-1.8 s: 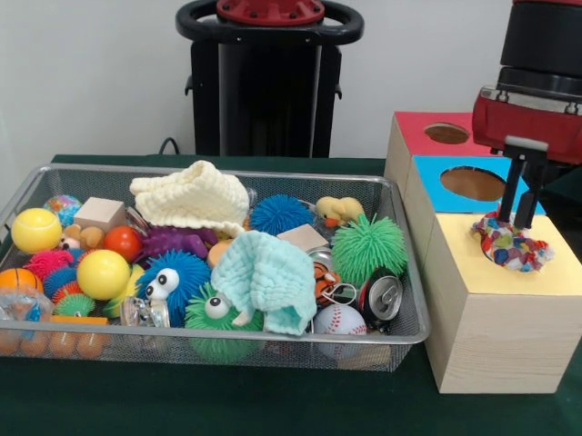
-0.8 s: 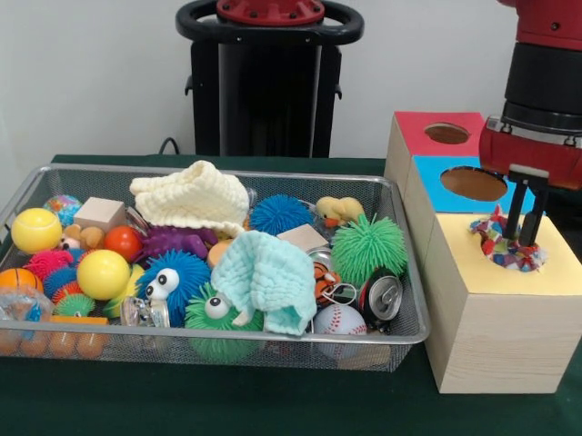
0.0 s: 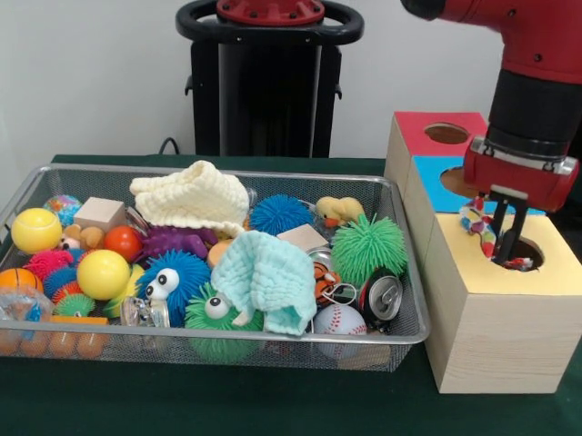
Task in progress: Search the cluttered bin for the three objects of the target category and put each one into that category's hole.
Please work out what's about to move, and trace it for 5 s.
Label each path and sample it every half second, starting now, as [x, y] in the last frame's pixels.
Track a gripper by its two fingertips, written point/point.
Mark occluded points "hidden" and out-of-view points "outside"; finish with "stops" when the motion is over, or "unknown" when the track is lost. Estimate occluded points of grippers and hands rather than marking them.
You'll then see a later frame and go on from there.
multicolored patterned cloth: [497, 250] [496, 263] [496, 265] [494, 261] [494, 255] stops
gripper: [490, 254]/[490, 254] [483, 304]/[483, 304] [486, 311]/[486, 311] [488, 306]/[488, 306] [490, 251]/[490, 251] [510, 218]/[510, 218] [514, 215]/[514, 215] [486, 215]/[486, 215] [457, 212]/[457, 212] [459, 215]/[459, 215] [478, 227]/[478, 227]

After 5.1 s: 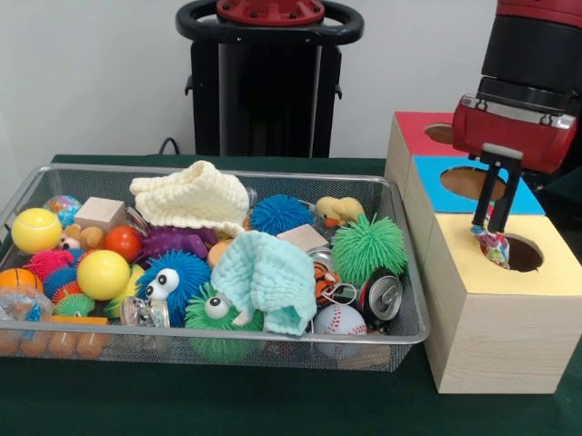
gripper: [481, 228]/[481, 228] [498, 238]/[498, 238] [494, 238]/[494, 238] [494, 238]/[494, 238] [498, 254]/[498, 254] [505, 276]/[505, 276] [506, 276]/[506, 276] [508, 264]/[508, 264] [493, 194]/[493, 194] [481, 168]/[481, 168] [475, 179]/[475, 179]

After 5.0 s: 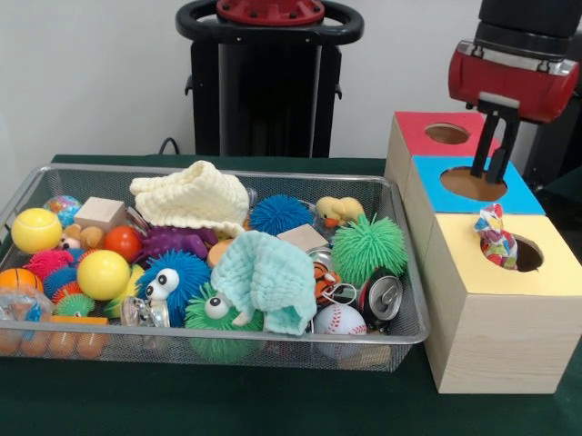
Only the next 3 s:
multicolored patterned cloth: [498, 247] [498, 247] [499, 248] [501, 249] [505, 252] [512, 259] [524, 267]
gripper: [473, 190]/[473, 190] [466, 214]/[466, 214] [467, 228]/[467, 228] [474, 234]/[474, 234] [484, 236]/[484, 236] [496, 239]/[496, 239] [491, 282]/[491, 282]

